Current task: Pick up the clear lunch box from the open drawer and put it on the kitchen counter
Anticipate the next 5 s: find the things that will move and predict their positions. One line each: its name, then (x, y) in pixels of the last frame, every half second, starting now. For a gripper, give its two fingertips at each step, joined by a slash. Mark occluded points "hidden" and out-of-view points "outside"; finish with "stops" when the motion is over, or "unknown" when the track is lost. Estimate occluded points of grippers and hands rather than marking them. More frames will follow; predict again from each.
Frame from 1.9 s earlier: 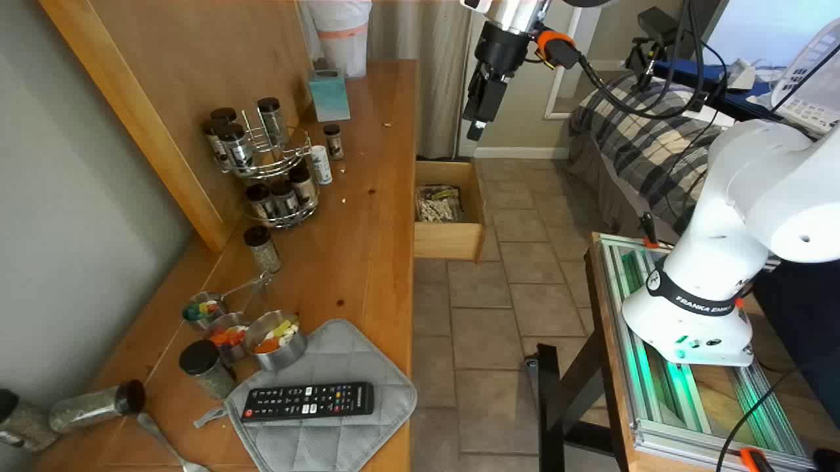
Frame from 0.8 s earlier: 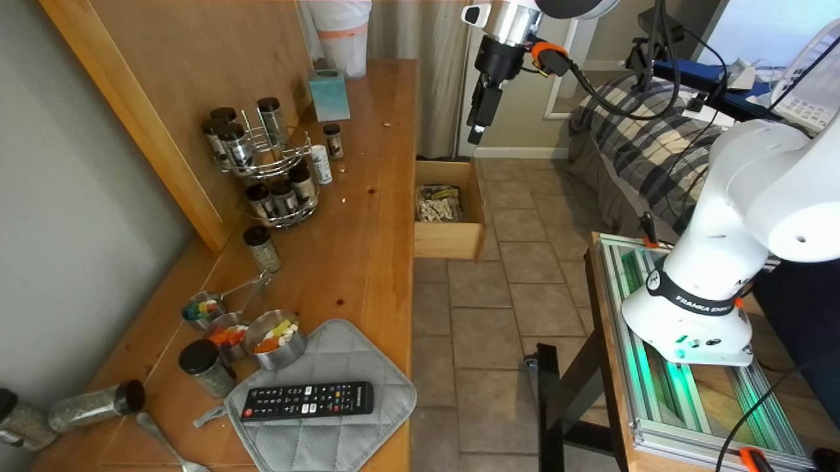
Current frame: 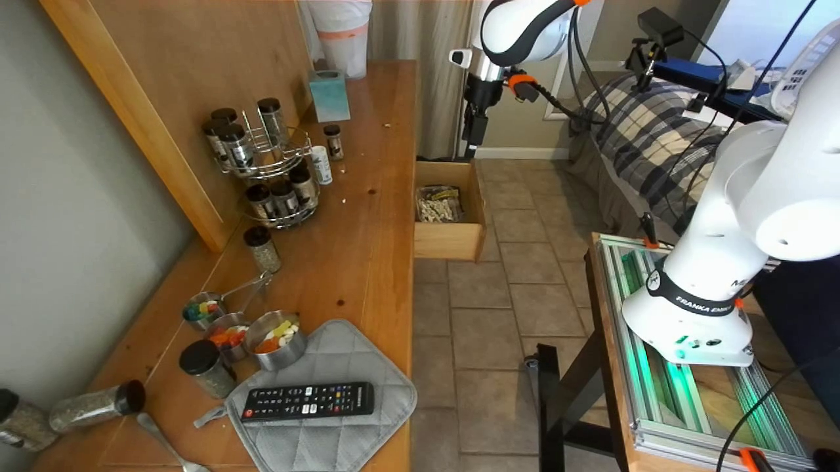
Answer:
gripper: (466, 140)/(469, 157) (466, 147)/(467, 164) (454, 153)/(456, 169) (453, 155)/(454, 170) (454, 157)/(455, 173) (454, 163)/(454, 179) (451, 171)/(452, 187) (443, 179)/(445, 194) (435, 187)/(437, 202) (432, 194)/(433, 200) (433, 197)/(433, 198)

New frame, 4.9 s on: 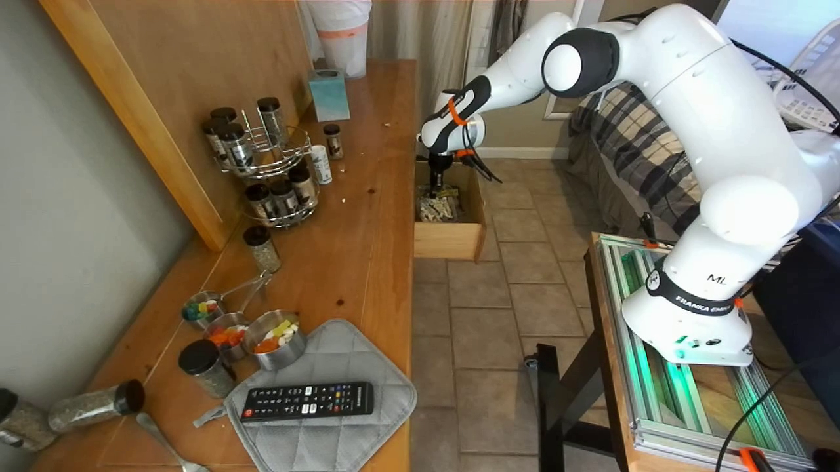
clear plastic lunch box: (437, 205) (437, 204) (438, 203) (440, 200) (441, 196) (443, 186) (447, 176) (447, 168) (431, 155) (408, 153) (408, 155)
gripper: (433, 197)/(433, 198) (433, 195)/(433, 195) (435, 194)/(435, 194) (434, 194)/(434, 194) (439, 189)/(439, 189) (446, 179)/(446, 179) (446, 166)/(446, 166) (445, 160)/(445, 160) (432, 144)/(432, 144) (410, 144)/(410, 144) (410, 144)/(410, 144)

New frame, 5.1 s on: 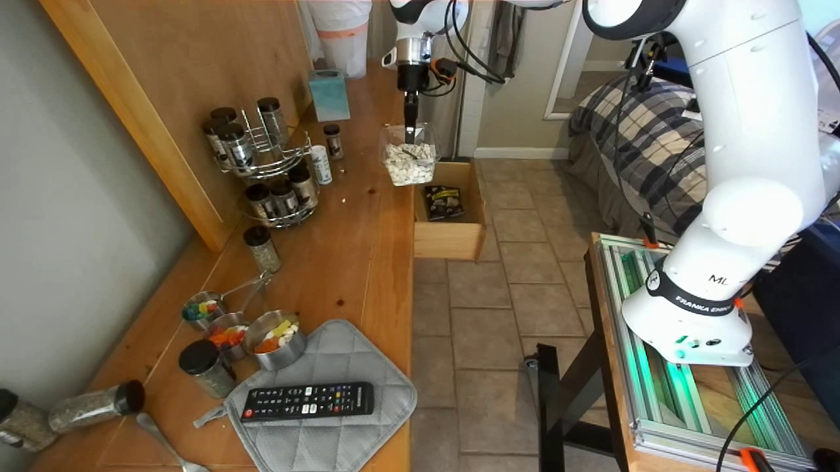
clear plastic lunch box: (408, 155) (394, 171) (375, 203) (365, 218) (355, 232) (346, 246) (346, 257) stops
gripper: (410, 144)/(410, 144) (393, 161)/(393, 161) (378, 189)/(378, 189) (362, 209)/(362, 209) (359, 222)/(359, 222) (357, 227)/(357, 227) (356, 226)/(352, 228) (355, 211)/(348, 214) (382, 183)/(377, 183) (442, 116)/(440, 122) (458, 61)/(458, 72)

